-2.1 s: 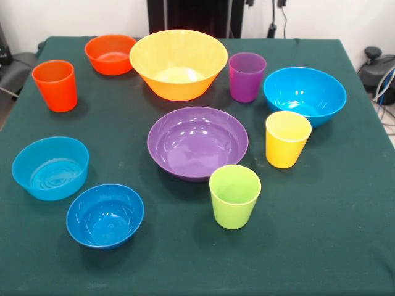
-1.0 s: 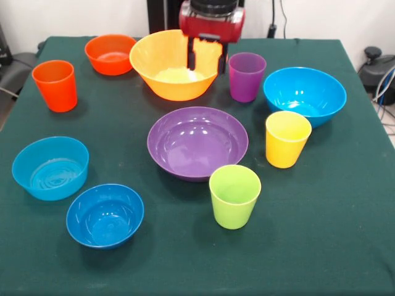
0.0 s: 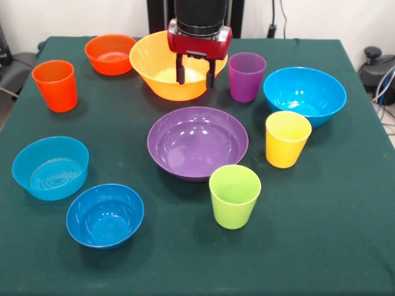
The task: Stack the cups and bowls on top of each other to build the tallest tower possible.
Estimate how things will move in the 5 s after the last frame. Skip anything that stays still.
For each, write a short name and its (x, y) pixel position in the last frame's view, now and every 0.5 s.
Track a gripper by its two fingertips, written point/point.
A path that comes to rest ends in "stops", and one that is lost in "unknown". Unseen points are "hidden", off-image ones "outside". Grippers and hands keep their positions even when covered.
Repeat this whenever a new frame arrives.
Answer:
gripper: (208, 87)/(187, 84) (207, 90)/(186, 86) (202, 90)/(181, 86) (200, 88)/(178, 84) (198, 85)/(176, 81) (197, 84)/(175, 80) (199, 84)/(177, 80) (202, 84)/(180, 80) (203, 82)/(181, 78) (205, 82)/(187, 75) (194, 86)/(181, 77)

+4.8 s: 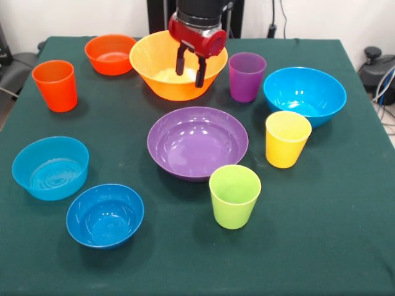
large yellow bowl: (178, 64) (175, 57) (170, 49) (166, 47) (164, 50) (161, 54) (162, 59) (167, 65) stops
small orange bowl: (111, 54) (111, 54) (109, 54) (105, 54) (103, 54) stops
gripper: (198, 85)/(183, 76) (191, 89)/(180, 79) (193, 91)/(181, 81) (190, 87)/(181, 80) (187, 83)/(182, 79) (183, 74)/(182, 73) (188, 69)/(185, 67) (195, 73)/(182, 63) (197, 74)/(183, 64) stops

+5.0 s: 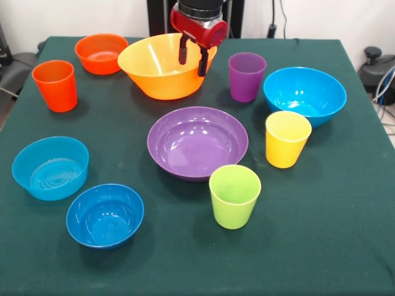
large yellow bowl: (168, 65) (169, 66) (169, 66) (168, 66) (166, 65) (168, 65) (169, 66) (172, 68) (180, 69) (181, 68) (179, 64)
gripper: (199, 74)/(186, 65) (201, 74)/(187, 65) (202, 74)/(188, 65) (203, 74)/(188, 65) (197, 71)/(197, 71) (202, 70)/(202, 70) (202, 69)/(202, 69) (204, 59)/(204, 59) (208, 47)/(208, 47) (203, 42)/(203, 42) (201, 32)/(201, 32)

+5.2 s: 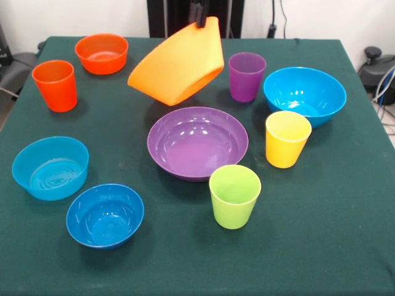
large yellow bowl: (178, 63) (164, 49) (164, 39) (188, 39) (227, 40) (263, 35) (304, 28) (348, 30) (374, 43) (394, 60) (394, 80)
gripper: (197, 25)/(197, 25) (179, 4)/(179, 4) outside outside outside outside outside outside outside outside outside

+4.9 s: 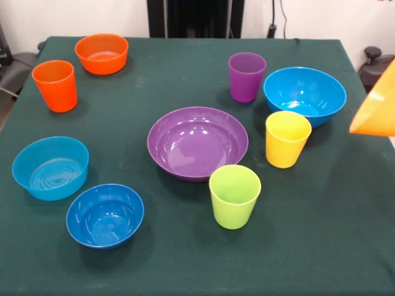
large yellow bowl: (394, 78) (394, 102) (394, 113) (394, 112) (394, 108) (394, 109) (394, 117) (394, 120) (394, 125) (394, 138) (394, 146)

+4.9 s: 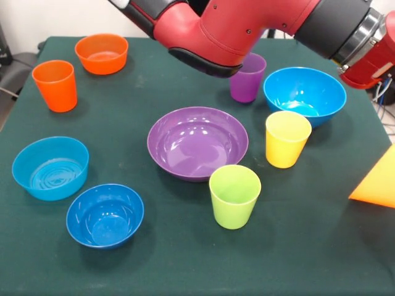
large yellow bowl: (394, 147) (394, 146) (393, 151) (383, 154) (379, 154) (385, 153) (384, 152) (385, 152) (388, 150) (382, 148) (378, 148)
gripper: outside outside outside outside outside outside outside outside outside (394, 96)/(394, 96) (389, 97)/(389, 97)

